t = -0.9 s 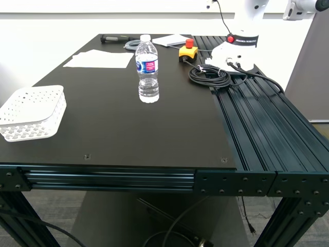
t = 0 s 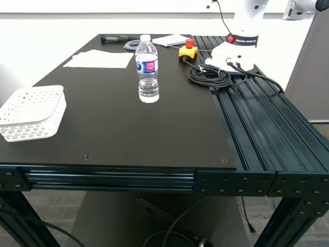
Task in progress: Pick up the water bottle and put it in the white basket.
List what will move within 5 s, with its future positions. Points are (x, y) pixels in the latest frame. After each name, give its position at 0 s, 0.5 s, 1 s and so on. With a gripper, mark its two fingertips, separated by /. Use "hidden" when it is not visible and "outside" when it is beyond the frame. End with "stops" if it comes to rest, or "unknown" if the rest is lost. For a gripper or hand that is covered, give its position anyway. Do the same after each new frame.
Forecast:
clear plastic water bottle: (148, 69) (148, 69) (148, 69) (148, 69) (148, 69) (148, 69) (148, 69) (131, 59) (110, 46) (60, 47) (36, 45)
black robot gripper: outside (110, 10)/(109, 8) (116, 19)/(116, 16) (126, 33)/(127, 29) (134, 46)/(137, 39) (137, 49)/(139, 40) (147, 46)/(145, 41) (131, 36)/(129, 33) (108, 25)/(107, 22) (58, 25)/(59, 22) (31, 19)/(34, 16)

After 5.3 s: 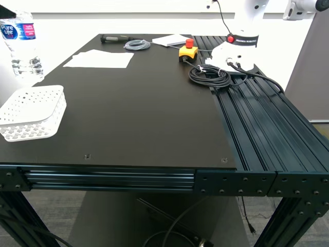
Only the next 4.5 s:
clear plastic water bottle: (22, 43) (26, 61) (30, 79) (16, 108) stops
black robot gripper: (15, 15)/(19, 13) (15, 22)/(17, 20) (14, 28)/(15, 27) (18, 29)/(18, 27) (20, 27)/(20, 26) stops

